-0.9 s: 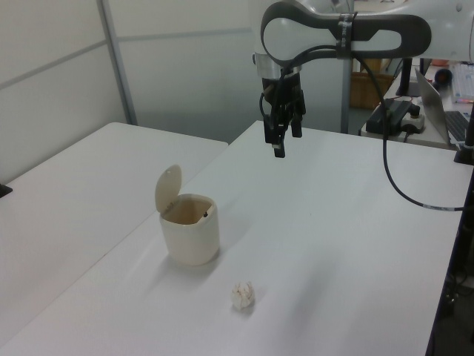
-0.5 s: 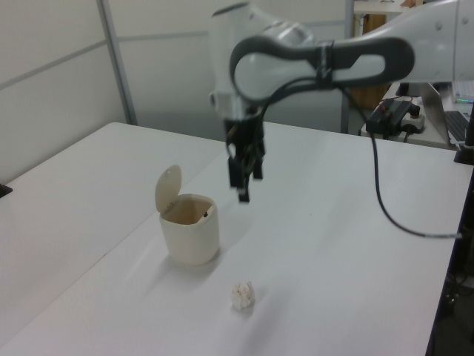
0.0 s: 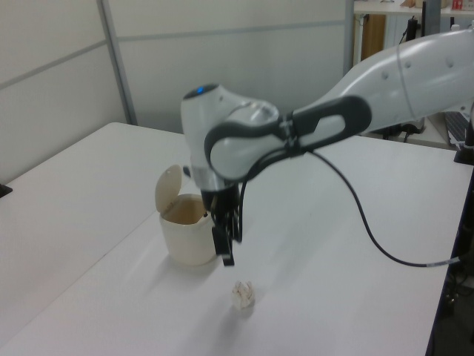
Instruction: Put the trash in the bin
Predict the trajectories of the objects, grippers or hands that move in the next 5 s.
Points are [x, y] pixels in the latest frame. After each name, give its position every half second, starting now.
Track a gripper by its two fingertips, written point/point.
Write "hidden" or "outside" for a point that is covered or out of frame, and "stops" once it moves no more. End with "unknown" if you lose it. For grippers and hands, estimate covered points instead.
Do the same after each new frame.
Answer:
crumpled white paper ball: [243, 295] [243, 295] [240, 286] [221, 244] [192, 206] hidden hidden hidden hidden hidden hidden
gripper: [235, 240]/[229, 264] [237, 273]/[237, 300] [247, 286]/[249, 304] [225, 245]/[225, 256] [190, 197]/[186, 206] [198, 192]/[186, 210] [245, 183]/[226, 204] [279, 152]/[259, 172] [286, 142]/[266, 161] stops

